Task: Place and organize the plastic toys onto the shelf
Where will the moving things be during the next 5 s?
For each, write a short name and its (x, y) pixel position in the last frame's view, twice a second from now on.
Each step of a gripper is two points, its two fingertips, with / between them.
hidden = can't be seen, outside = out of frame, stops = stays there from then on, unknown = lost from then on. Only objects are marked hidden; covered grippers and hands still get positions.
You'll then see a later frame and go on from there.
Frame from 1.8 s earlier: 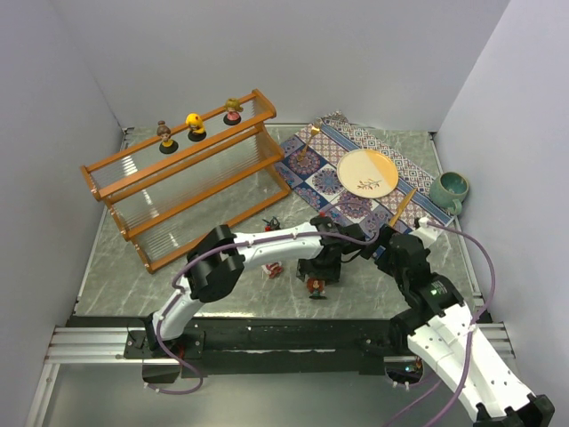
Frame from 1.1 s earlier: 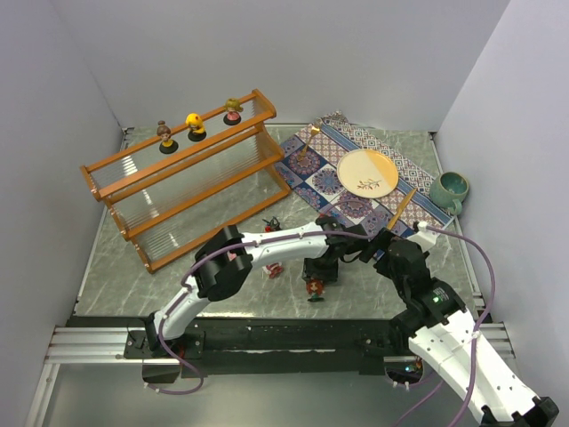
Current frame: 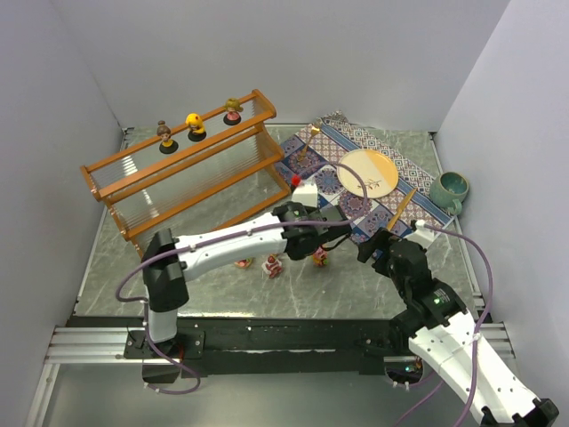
robot's left gripper: (290, 237)/(304, 237) (236, 179)/(252, 177) (163, 154)/(180, 148) (118, 148)/(135, 143) (114, 147)/(130, 142) (112, 150)/(128, 145) (113, 149)/(129, 144) (114, 149)/(129, 144) (112, 153)/(133, 146) (112, 154)/(136, 147) (102, 152)/(137, 140)
robot's right gripper: (360, 245)/(387, 257) (354, 248)/(382, 256) (346, 243)/(374, 250) (342, 239)/(370, 245) stops

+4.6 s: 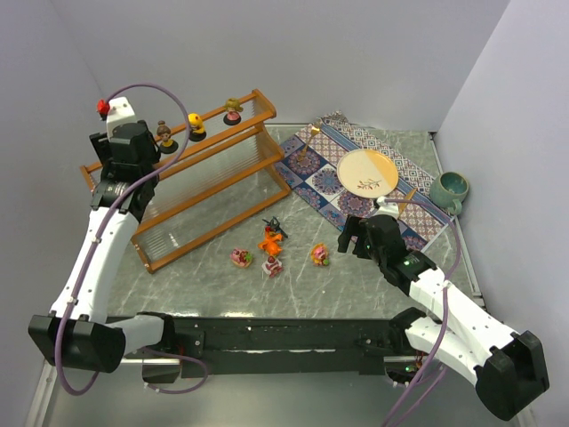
robot's left gripper: (111, 155)/(137, 147) (98, 151)/(135, 136) (158, 164)/(193, 152) (236, 208)/(267, 201) (254, 234)/(283, 228) (265, 256)/(289, 252) (263, 263)/(281, 258) (255, 266)/(272, 262) (251, 268)/(268, 264) (254, 266)/(267, 262) (257, 261)/(266, 259)
robot's right gripper: (340, 238)/(368, 243) (339, 238)/(368, 243) (337, 239)/(366, 243) (337, 239)/(365, 243) (335, 240)/(363, 245) (336, 248)/(363, 252) stops

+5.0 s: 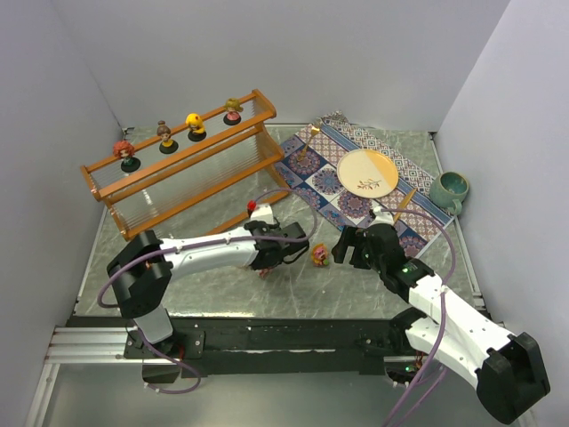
pink and white cake toy: (264, 269) hidden hidden hidden hidden hidden hidden hidden hidden (252, 151) (252, 151)
robot's left gripper: (257, 260)/(267, 258) (267, 201)/(277, 199) (248, 165)/(258, 163) (245, 152)/(255, 151) (246, 151)/(256, 149) (245, 150)/(258, 149) (245, 150)/(260, 148) (241, 152)/(262, 150) (249, 160)/(271, 157) (237, 220)/(257, 213) (237, 257)/(252, 247)
robot's right gripper: (333, 250)/(360, 254) (335, 250)/(363, 253) (338, 248)/(366, 251) (343, 247)/(371, 251) (344, 247)/(372, 251) (344, 248)/(372, 251) (344, 248)/(372, 251) (344, 248)/(372, 251) (344, 246)/(372, 250) (339, 248)/(366, 250) (335, 253)/(361, 254)

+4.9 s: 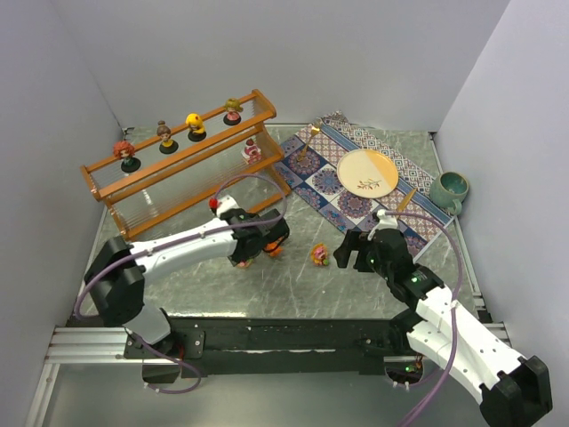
pink strawberry tart toy: (241, 258) (240, 258) (239, 259) (248, 247) hidden hidden hidden hidden (214, 168) (212, 170) hidden
robot's left gripper: (236, 254)/(250, 245) (239, 263)/(252, 254) (240, 260)/(248, 255) (243, 250)/(250, 246) (252, 230)/(258, 226) (252, 210)/(257, 207) (239, 184)/(245, 182) (220, 173)/(225, 172) (213, 169)/(218, 168) stops

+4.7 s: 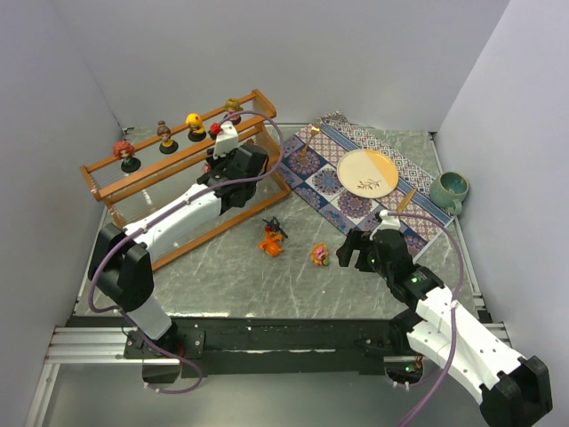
robot's left gripper: (213, 168)/(217, 166) (212, 170)/(219, 168) (205, 173)/(227, 165) (254, 197)/(282, 191) (266, 229)/(294, 226) (260, 231)/(287, 227) (259, 231)/(286, 227) (267, 235)/(295, 233) (303, 241)/(330, 244) (307, 246)/(334, 249) (300, 251)/(326, 254)
robot's right gripper: (338, 251)/(365, 254) (338, 252)/(365, 255) (338, 252)/(365, 255) (339, 252)/(366, 255) (323, 256)/(346, 257) (313, 263)/(330, 264) (306, 266)/(321, 266) (310, 263)/(328, 263) (351, 253)/(376, 266) (358, 249)/(383, 265) (357, 248)/(381, 263)

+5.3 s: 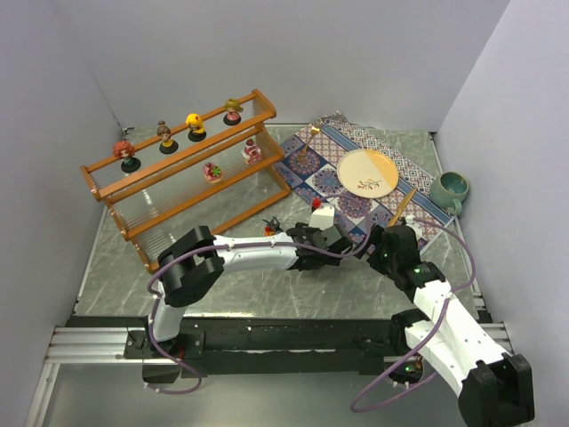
robot's left gripper: (306, 250)/(331, 254) (306, 250)/(329, 253) (308, 251)/(327, 253) (302, 247)/(321, 249) (274, 212)/(294, 210) (210, 204)/(229, 196) (170, 201)/(188, 190) (162, 195)/(180, 184) stops

